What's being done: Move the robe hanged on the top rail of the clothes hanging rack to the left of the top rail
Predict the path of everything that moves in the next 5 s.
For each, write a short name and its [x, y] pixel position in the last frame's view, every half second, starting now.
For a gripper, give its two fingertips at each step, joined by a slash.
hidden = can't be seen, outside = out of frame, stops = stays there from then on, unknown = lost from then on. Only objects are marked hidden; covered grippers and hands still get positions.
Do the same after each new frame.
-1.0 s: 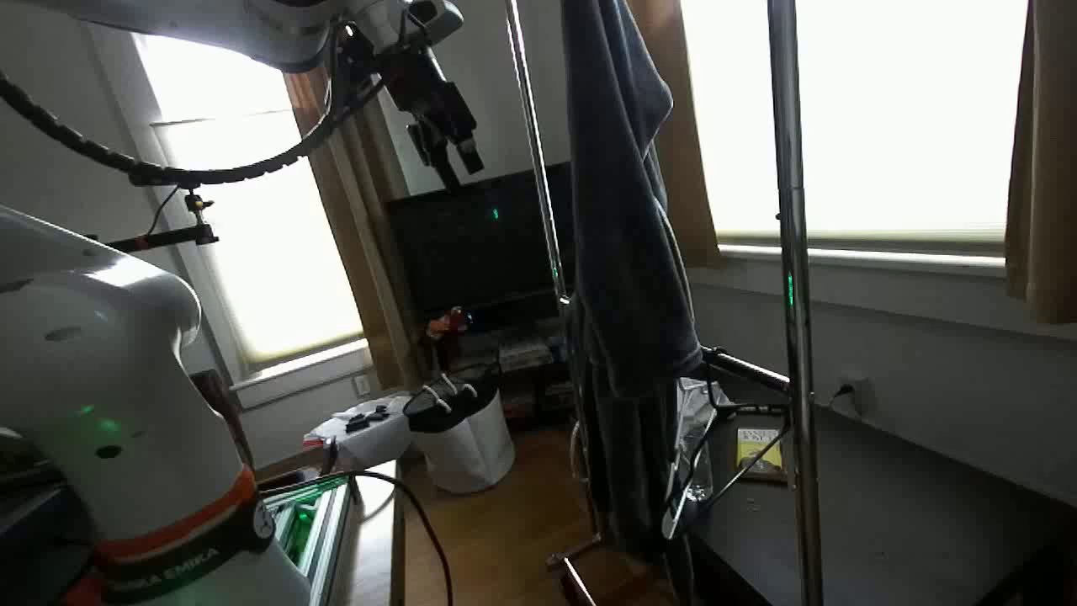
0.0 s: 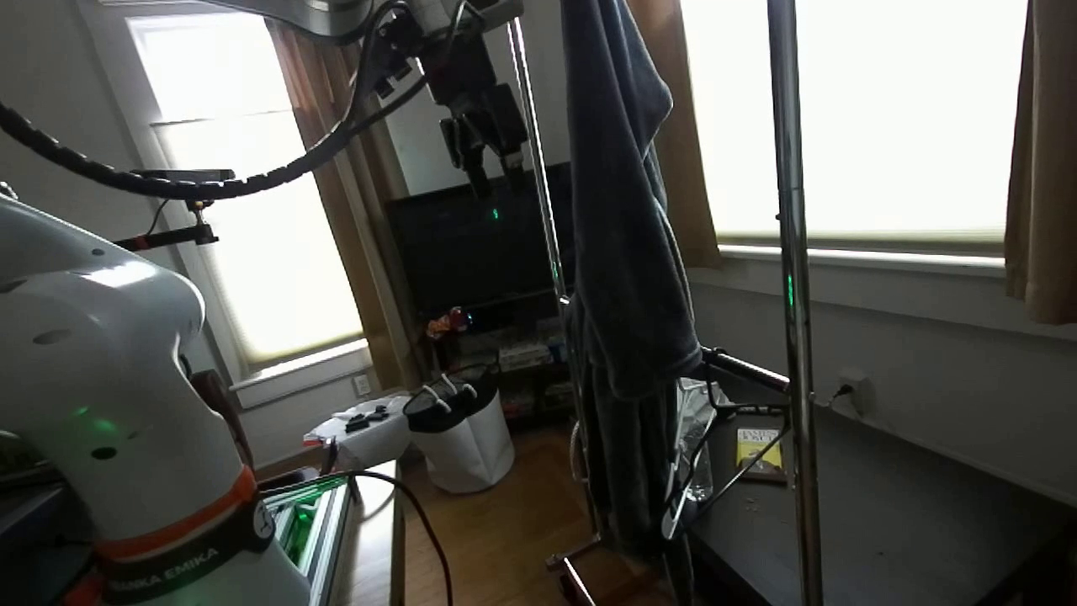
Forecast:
dark gray robe: [628, 261] [628, 261] [628, 261] [628, 261] [628, 261] [628, 261] [628, 261] [606, 254] [581, 249] [584, 253] [609, 258]
gripper: [520, 188]/[487, 197] [568, 233]/[509, 232] [507, 27]/[441, 72] outside outside outside outside outside outside outside outside

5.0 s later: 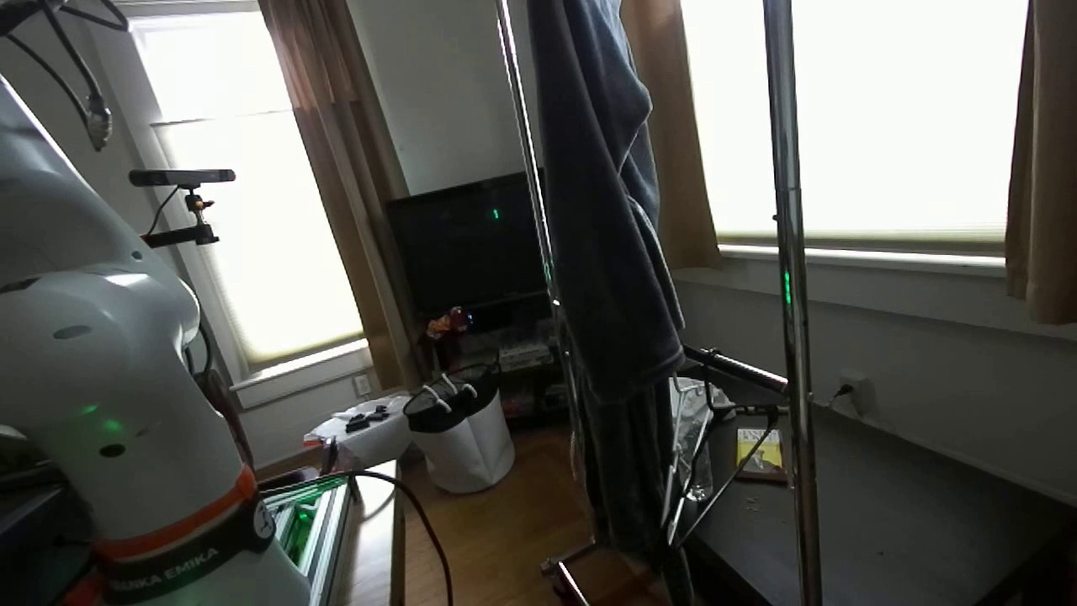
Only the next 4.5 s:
dark gray robe: [609, 258] [596, 254] [583, 250] [568, 247] [546, 246] [556, 227] [544, 214] [535, 212] [530, 215] [525, 218]

